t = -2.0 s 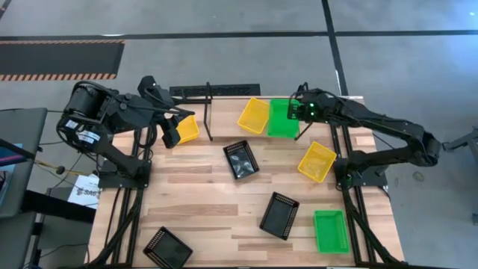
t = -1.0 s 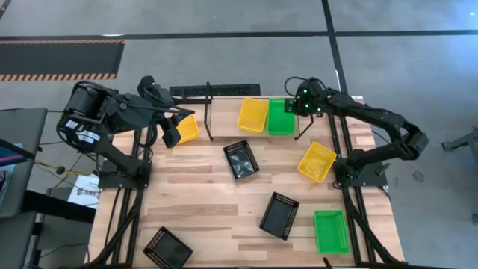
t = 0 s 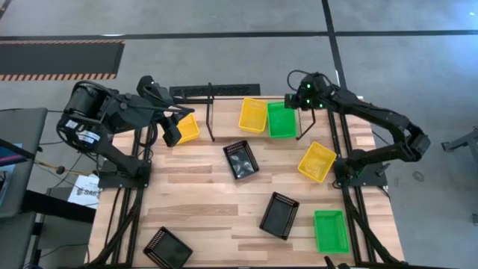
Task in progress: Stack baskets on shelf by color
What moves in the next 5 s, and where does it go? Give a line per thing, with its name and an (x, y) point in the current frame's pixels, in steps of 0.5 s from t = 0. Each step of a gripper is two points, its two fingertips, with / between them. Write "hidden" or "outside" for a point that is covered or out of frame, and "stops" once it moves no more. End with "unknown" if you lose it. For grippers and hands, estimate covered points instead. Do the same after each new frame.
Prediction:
robot's left gripper: (184, 101)/(189, 111) (184, 101)/(189, 111) (188, 108)/(194, 118) (192, 121)/(198, 129) (219, 141)/(222, 150) (213, 140)/(217, 148) (213, 136)/(216, 144) stops
robot's right gripper: (286, 101)/(293, 102) (281, 84)/(285, 83) (274, 107)/(277, 105) (267, 110)/(268, 108) (266, 119)/(266, 116) (271, 143)/(271, 143) (274, 146)/(274, 146) (275, 143)/(275, 143) (276, 146)/(276, 146) (281, 144)/(281, 144) (285, 139)/(285, 139)

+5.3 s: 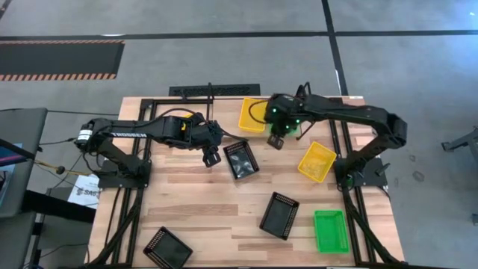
robot's left gripper: (214, 136)/(218, 144) (214, 136)/(218, 144) (214, 137)/(218, 145) (214, 137)/(218, 145) (209, 138)/(213, 145) (177, 132)/(183, 139) (182, 146)/(186, 152) (184, 141)/(189, 146) (188, 135)/(191, 142) (184, 139)/(186, 146) (184, 139)/(186, 146)
robot's right gripper: (269, 131)/(269, 131) (250, 126)/(250, 126) (252, 129)/(252, 129) (257, 131)/(257, 131) (253, 105)/(253, 105) (279, 91)/(279, 91) (284, 92)/(284, 92) (280, 94)/(280, 93) stops

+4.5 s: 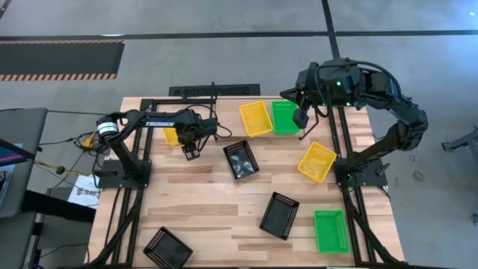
yellow basket: (181, 132) (180, 130) (180, 129) (181, 128) (182, 127) (181, 128) (180, 125) (175, 118) (183, 130) (199, 152) (207, 159)
robot's left gripper: (184, 139)/(186, 146) (184, 139)/(186, 146) (174, 144)/(177, 151) (175, 138)/(178, 145) (176, 133)/(179, 140) (176, 138)/(179, 145) (179, 142)/(179, 142) (173, 128)/(173, 128) (178, 153)/(178, 153) (190, 171)/(190, 171) (201, 176)/(201, 176)
robot's right gripper: (280, 95)/(280, 95) (280, 95)/(280, 95) (279, 97)/(279, 96) (278, 96)/(278, 96) (277, 95)/(277, 95) (277, 95)/(277, 95) (277, 96)/(278, 95) (274, 91)/(274, 90) (239, 105)/(239, 103) (246, 95)/(246, 93) (231, 115)/(232, 112)

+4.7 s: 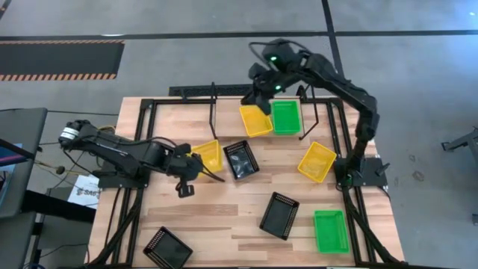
yellow basket: (205, 158) (209, 159) (213, 159) (224, 161) (228, 161) (232, 158) (235, 155) (236, 153) (236, 148) (235, 110) (248, 94)
robot's left gripper: (197, 174)/(197, 174) (202, 176)/(202, 176) (205, 175)/(205, 175) (210, 177)/(210, 177) (215, 174)/(215, 174) (220, 172)/(220, 172) (223, 167)/(223, 167) (223, 163)/(223, 168) (229, 148)/(229, 161) (205, 134)/(207, 147) (200, 136)/(203, 149)
robot's right gripper: (240, 104)/(241, 101) (227, 127)/(228, 124) (223, 138)/(222, 135) (229, 148)/(229, 145) (242, 150)/(242, 145) (239, 154)/(239, 149) (237, 149)/(237, 149) (238, 148)/(238, 148) (238, 144)/(238, 144) (246, 110)/(246, 110) (266, 89)/(266, 89)

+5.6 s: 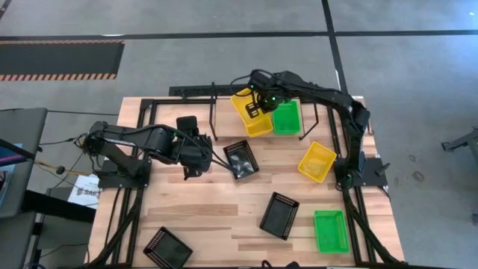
yellow basket: (251, 108) (253, 108) (254, 108) (256, 111) (254, 113) (252, 111) (251, 111) (249, 114) (249, 113) (255, 117) (255, 116)
robot's right gripper: (262, 110)/(262, 110) (262, 118)/(262, 118) (263, 114)/(263, 114) (269, 114)/(269, 114) (263, 122)/(263, 122) (263, 118)/(263, 118) (259, 117)/(259, 117) (258, 118)/(260, 118) (260, 116)/(262, 115) (265, 119)/(267, 119) (266, 112)/(266, 112)

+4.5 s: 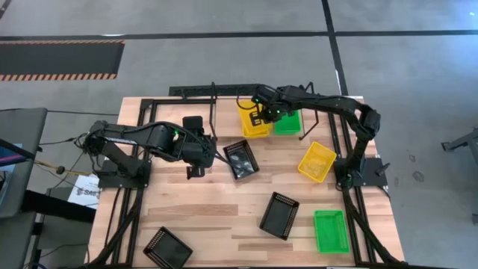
robot's left gripper: (206, 138)/(207, 151) (209, 138)/(209, 151) (209, 138)/(209, 151) (209, 138)/(209, 152) (209, 139)/(209, 152) (209, 139)/(209, 152) (209, 139)/(209, 152) (210, 135)/(212, 147) (217, 146)/(217, 157) (205, 138)/(208, 149) (202, 136)/(206, 147)
robot's right gripper: (265, 119)/(267, 119) (266, 112)/(266, 112) (264, 109)/(264, 108) (262, 116)/(262, 116) (261, 114)/(262, 114) (256, 115)/(264, 113) (268, 104)/(276, 101) (286, 113)/(293, 108) (292, 116)/(298, 112) (243, 111)/(243, 111) (221, 116)/(221, 116)

